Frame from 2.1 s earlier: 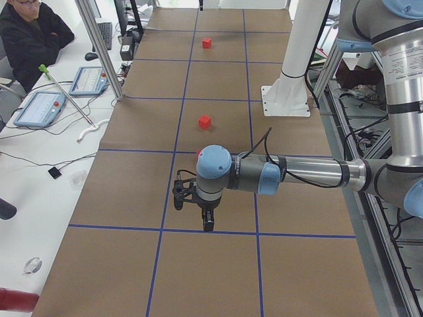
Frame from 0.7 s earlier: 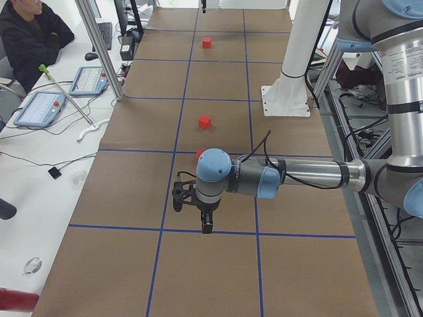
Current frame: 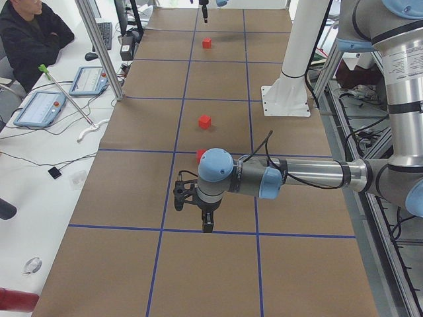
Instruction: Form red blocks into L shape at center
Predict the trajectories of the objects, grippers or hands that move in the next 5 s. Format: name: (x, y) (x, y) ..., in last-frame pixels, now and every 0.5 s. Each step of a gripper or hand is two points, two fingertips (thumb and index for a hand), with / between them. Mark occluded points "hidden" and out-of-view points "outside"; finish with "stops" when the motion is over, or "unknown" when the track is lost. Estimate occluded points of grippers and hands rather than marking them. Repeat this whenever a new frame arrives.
red cube: (207, 44) (207, 44) (207, 44) (207, 44) (207, 44) (207, 44) (208, 50) (209, 66) (211, 80) (212, 86) (214, 93)
hand on the left: outside outside outside outside outside (39, 62)/(41, 66) (23, 81)/(25, 85) (22, 80)/(23, 85) (22, 78)/(23, 83) (29, 73)/(30, 78) (35, 68)/(37, 72)
hand on the right: outside outside outside outside outside (56, 48)/(57, 53) (59, 42)/(62, 46) outside outside outside (49, 50)/(53, 54)
robot's left gripper: (205, 228)/(205, 204) (206, 225)/(206, 201) (206, 224)/(206, 200) (206, 223)/(206, 199) (206, 222)/(205, 198) (206, 222)/(205, 198) (205, 220)/(205, 196) (207, 217)/(207, 193) (210, 217)/(209, 192) stops
robot's right gripper: (207, 25)/(205, 20) (204, 33)/(206, 28) (202, 38)/(205, 33) (203, 43)/(206, 38) (204, 46)/(208, 40) (206, 46)/(208, 43) (203, 49)/(204, 46) (202, 64)/(203, 60) (211, 84)/(211, 80) (213, 96)/(213, 91) (213, 98)/(213, 93)

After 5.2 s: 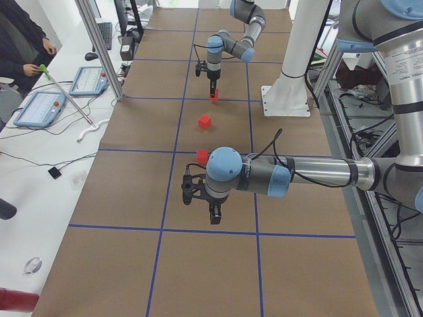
robot's left gripper: (213, 218)/(212, 194) (213, 218)/(212, 194) (213, 218)/(212, 194) (213, 218)/(212, 194) (212, 217)/(211, 193) (205, 202)/(203, 178) (197, 163)/(191, 144) (201, 123)/(191, 109) (209, 115)/(199, 103) (208, 116)/(200, 105) (211, 122)/(202, 112)
robot's right gripper: (213, 99)/(213, 93) (214, 99)/(214, 94) (214, 100)/(215, 94) (215, 100)/(215, 95) (215, 101)/(216, 93) (210, 93)/(211, 84) (205, 70)/(207, 63) (201, 59)/(203, 52) (202, 56)/(204, 49) stops

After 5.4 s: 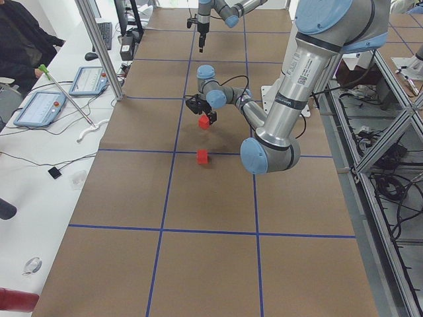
red cube: (205, 122) (204, 121) (201, 115) (197, 98) (197, 97) (199, 97) (202, 97) (204, 97) stops
robot's left gripper: (211, 124)/(201, 115) (209, 125)/(200, 116) (205, 119)/(200, 114) (199, 102)/(197, 96) (195, 99)/(196, 93) (201, 99)/(202, 93) (204, 99)/(205, 93) stops

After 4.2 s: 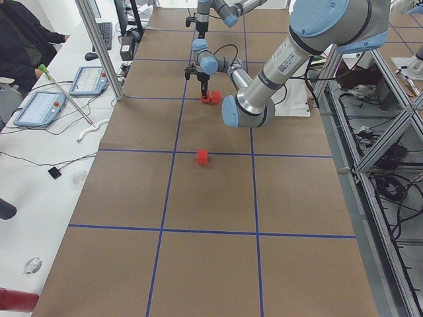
robot's left gripper: (206, 99)/(206, 94) (207, 99)/(207, 93) (207, 99)/(208, 94) (208, 99)/(209, 94) (209, 99)/(209, 94) (209, 99)/(209, 94) (209, 100)/(210, 94) (209, 99)/(210, 89) (212, 105)/(213, 94) (210, 131)/(212, 119) (203, 155)/(205, 140)

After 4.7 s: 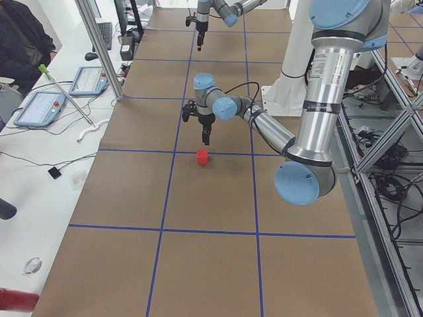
red cube: (202, 157) (202, 157) (202, 157) (202, 157) (202, 157) (202, 156) (203, 144) (205, 128) (203, 114) (201, 101) (202, 102)
robot's left gripper: (207, 144)/(210, 131) (198, 160)/(199, 146) (195, 165)/(195, 150) (197, 163)/(196, 148) (199, 163)/(199, 148) (200, 161)/(200, 151) (201, 152)/(200, 143) (206, 131)/(201, 125) (207, 109)/(201, 104) (205, 104)/(197, 101) (206, 103)/(198, 102)

